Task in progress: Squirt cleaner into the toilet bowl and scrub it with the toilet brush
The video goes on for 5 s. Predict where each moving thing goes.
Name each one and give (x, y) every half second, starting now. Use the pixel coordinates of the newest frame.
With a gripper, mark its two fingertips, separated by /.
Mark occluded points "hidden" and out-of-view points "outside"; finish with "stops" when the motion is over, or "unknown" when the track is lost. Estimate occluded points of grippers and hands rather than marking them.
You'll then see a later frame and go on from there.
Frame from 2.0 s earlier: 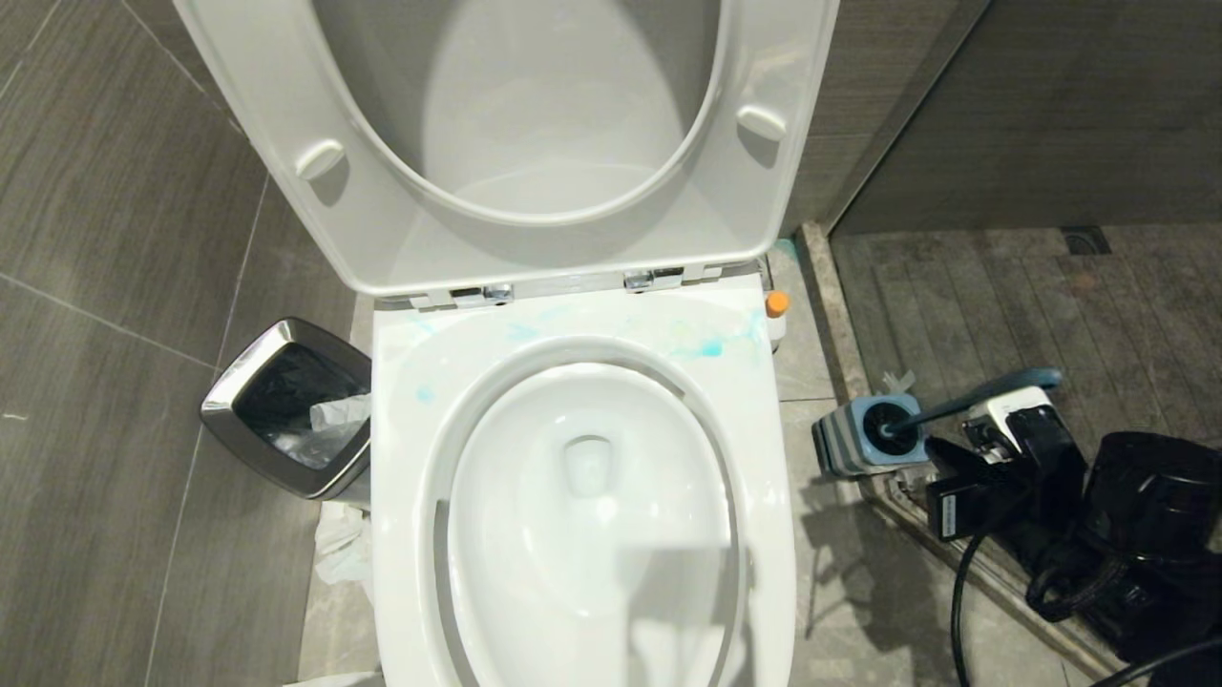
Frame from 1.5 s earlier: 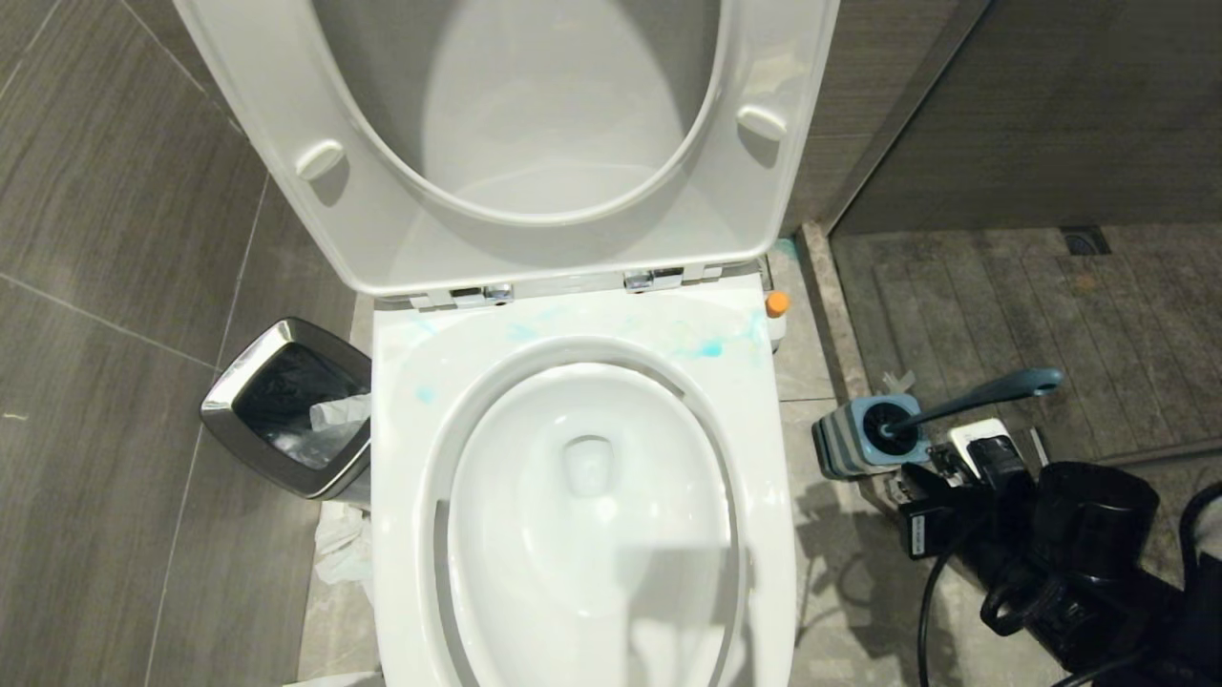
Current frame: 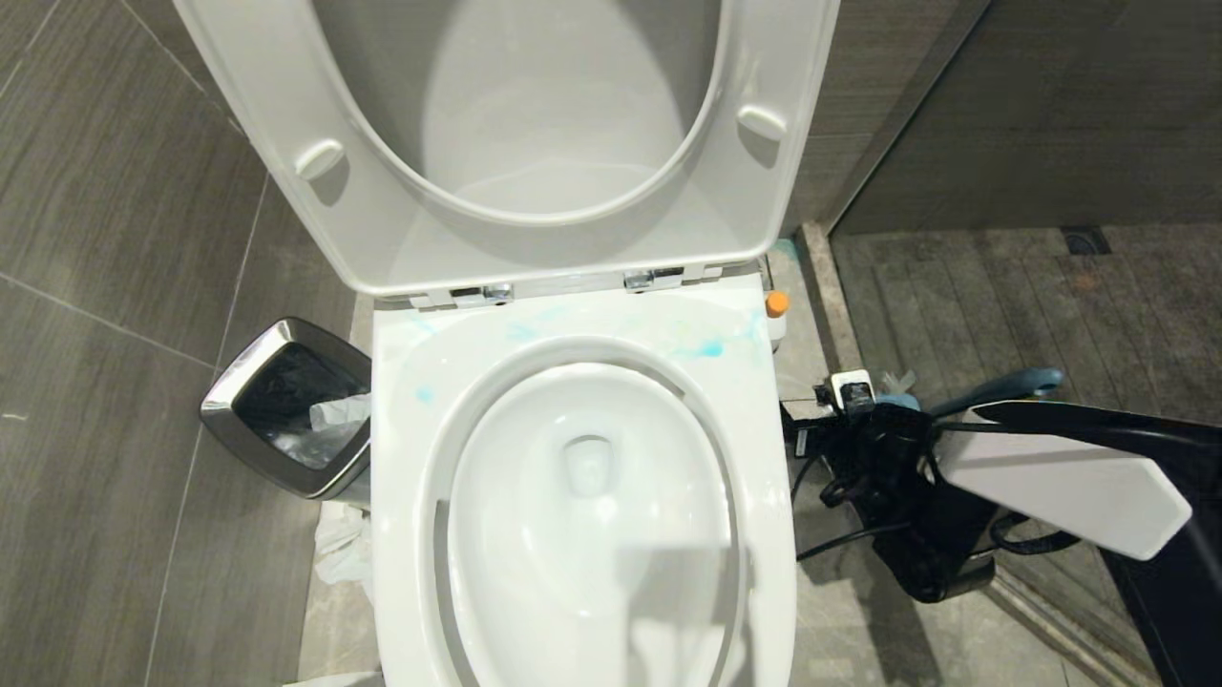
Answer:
white cleaner bottle with orange cap: (764, 338) (764, 338) (764, 338) (764, 338) (769, 330) (775, 321) (775, 321) (775, 321) (775, 321) (775, 321) (785, 305)
robot's right gripper: (778, 403)/(846, 395) (753, 382)/(818, 369) (749, 366)/(813, 350) (748, 353)/(813, 339) (765, 342)/(791, 336) (780, 349)/(781, 348) (807, 336)/(809, 336) (861, 270)/(863, 269) (876, 253)/(877, 253) (880, 249)/(881, 248) (891, 200)/(892, 200)

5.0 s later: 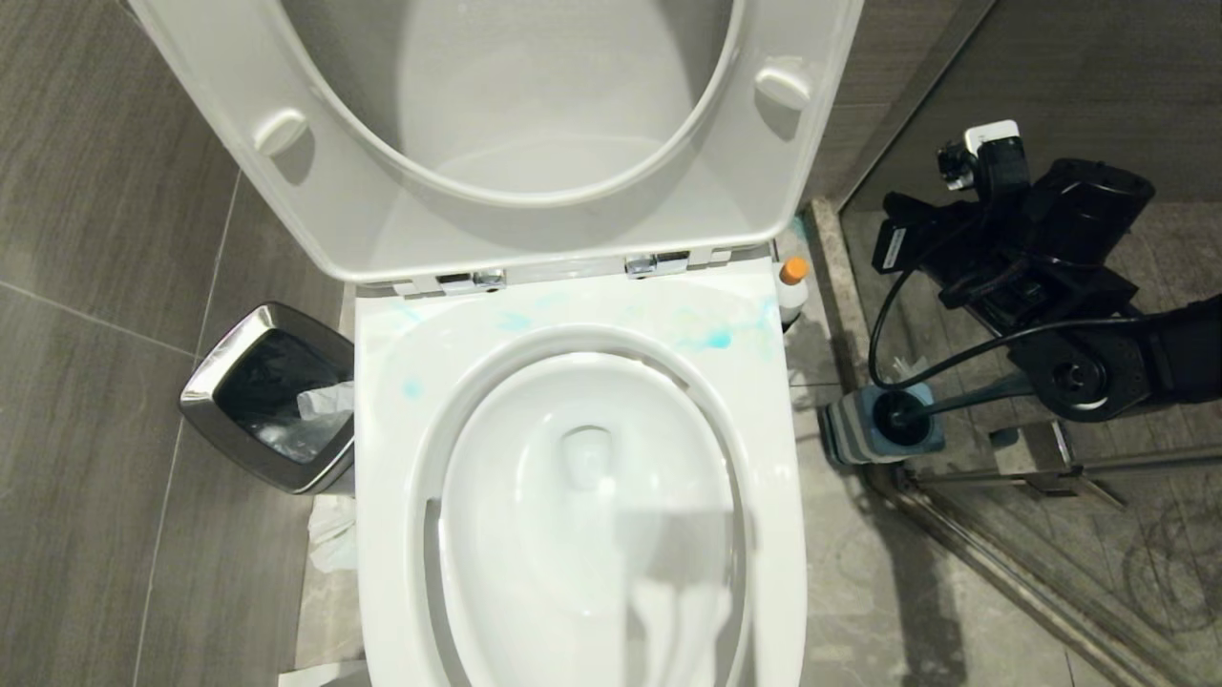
white cleaner bottle with orange cap: (785, 305) (799, 280) (800, 279) (800, 279) (800, 279) (800, 279) (796, 278) (785, 275) stops
robot's right gripper: (891, 200)/(892, 200) (904, 153)/(905, 153) (884, 210)/(886, 210) (851, 282)/(853, 282) (850, 301)/(851, 301) (835, 291)/(836, 291) (810, 289)/(811, 289) (798, 306)/(798, 306) (792, 356)/(793, 356) (778, 350)/(779, 350) (770, 366)/(787, 362)

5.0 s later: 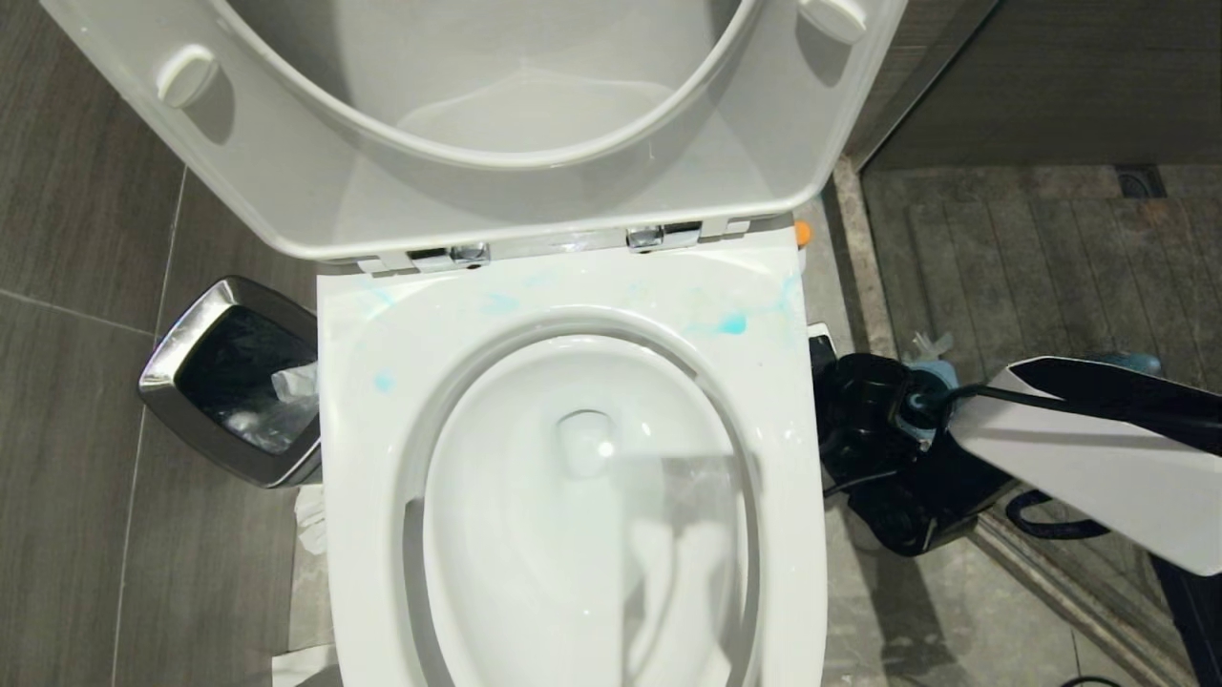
white cleaner bottle with orange cap: (785, 275) (785, 275) (785, 275) (785, 275) (785, 275) (785, 275) (786, 275) (789, 286) (796, 327) (804, 356) (812, 365)
robot's right gripper: (770, 366)/(787, 362) (751, 353)/(803, 341) (748, 323)/(813, 309) (742, 298)/(811, 283) (743, 291)/(812, 276) (735, 284)/(804, 266) (752, 279)/(787, 270) (761, 290)/(794, 281) (769, 332)/(801, 321) (774, 359)/(821, 342) (771, 394)/(831, 370)

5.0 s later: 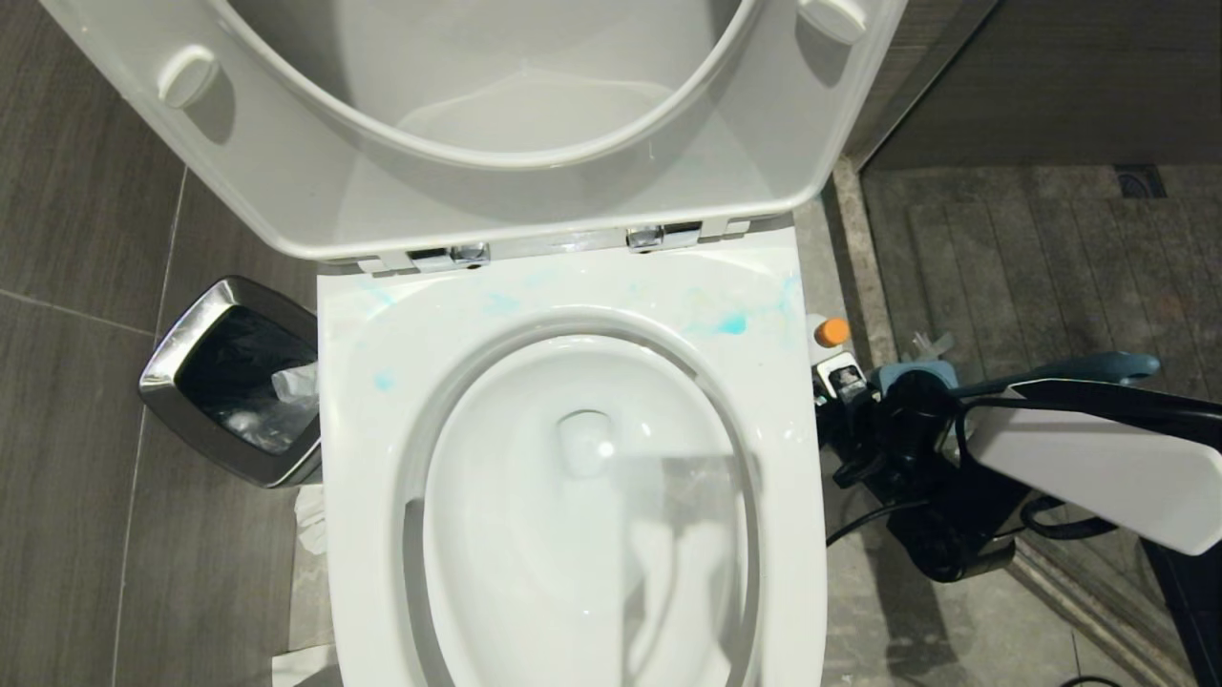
white cleaner bottle with orange cap: (812, 365) (812, 365) (811, 361) (809, 356) (803, 348) (802, 345) (802, 343) (802, 342) (802, 341) (805, 333) (813, 315)
robot's right gripper: (771, 394)/(831, 370) (778, 409)/(839, 380) (771, 385)/(833, 356) (765, 367)/(828, 336) (755, 354)/(819, 322) (753, 348)/(818, 317) (753, 348)/(817, 318) (753, 345)/(818, 315) (765, 336)/(802, 318) (769, 332)/(801, 317) (786, 318)/(821, 302)

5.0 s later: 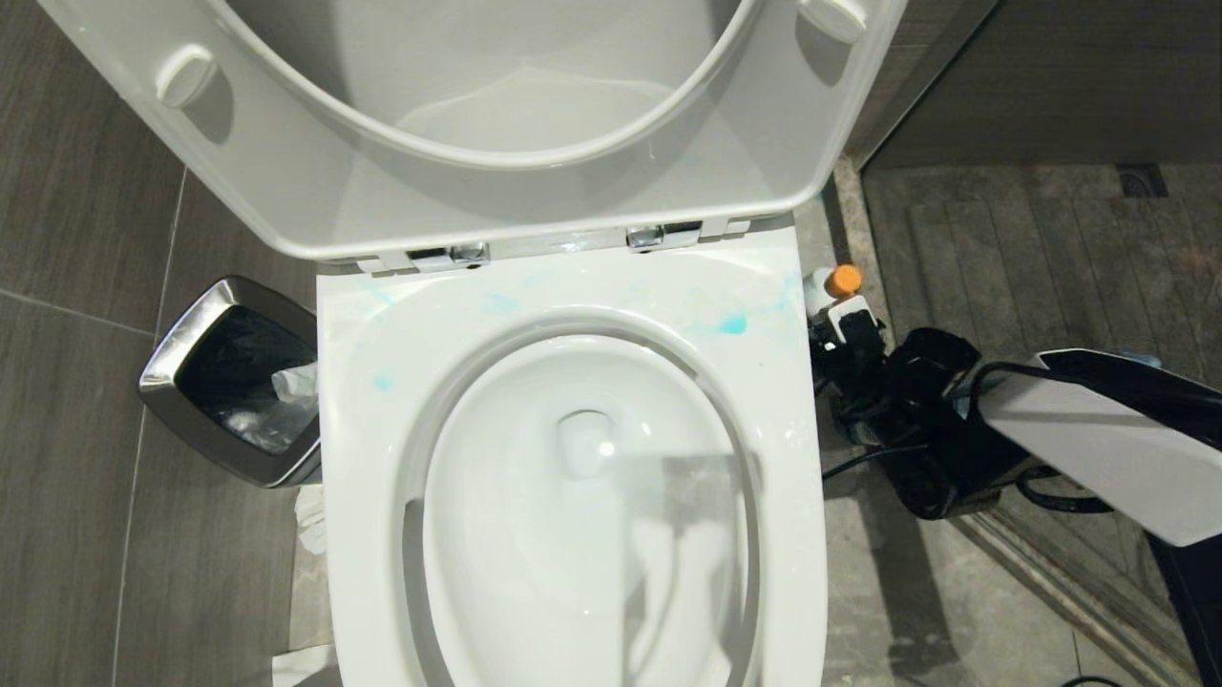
white cleaner bottle with orange cap: (813, 315) (877, 247) (951, 190) (1051, 169) (1118, 153) (1127, 157) (1130, 162) (1132, 167) (1124, 176) (1091, 193) (1004, 250)
robot's right gripper: (786, 318)/(821, 302) (832, 265)/(874, 248) (914, 190)/(968, 170) (1017, 182)/(1080, 157) (1104, 155)/(1177, 130) (1131, 144)/(1207, 119) (1145, 136)/(1220, 111) (1150, 134)/outside (1124, 154)/(1199, 126) (1072, 189)/(1143, 161) (952, 263)/(1019, 230)

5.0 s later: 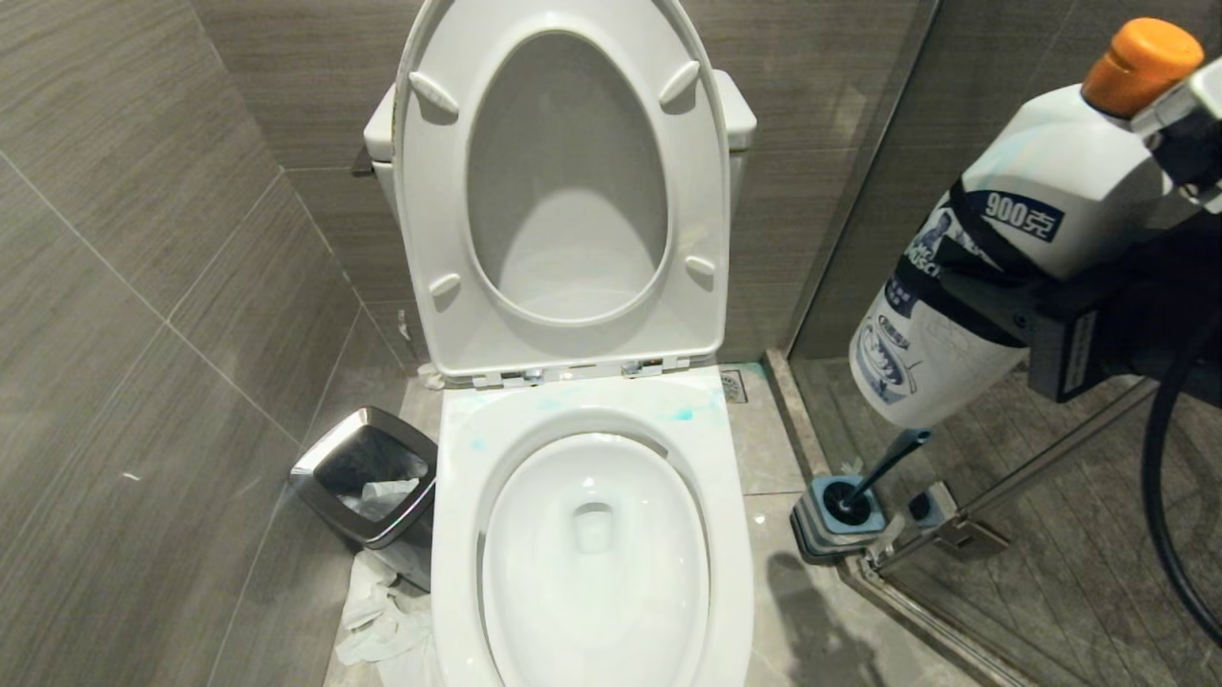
white cleaner bottle with orange cap: (1004, 250) (899, 271) (806, 311) (752, 344) (732, 348) (731, 339) (735, 324) (736, 304) (735, 277) (732, 259) (723, 259)
robot's right gripper: (952, 263)/(1019, 230) (843, 285)/(905, 246) (774, 321)/(816, 271) (727, 342)/(753, 289) (715, 362)/(722, 310) (711, 354)/(702, 305) (718, 347)/(699, 300) (719, 341)/(690, 298) (718, 315)/(686, 273) (711, 297)/(677, 255) (705, 300)/(671, 258)

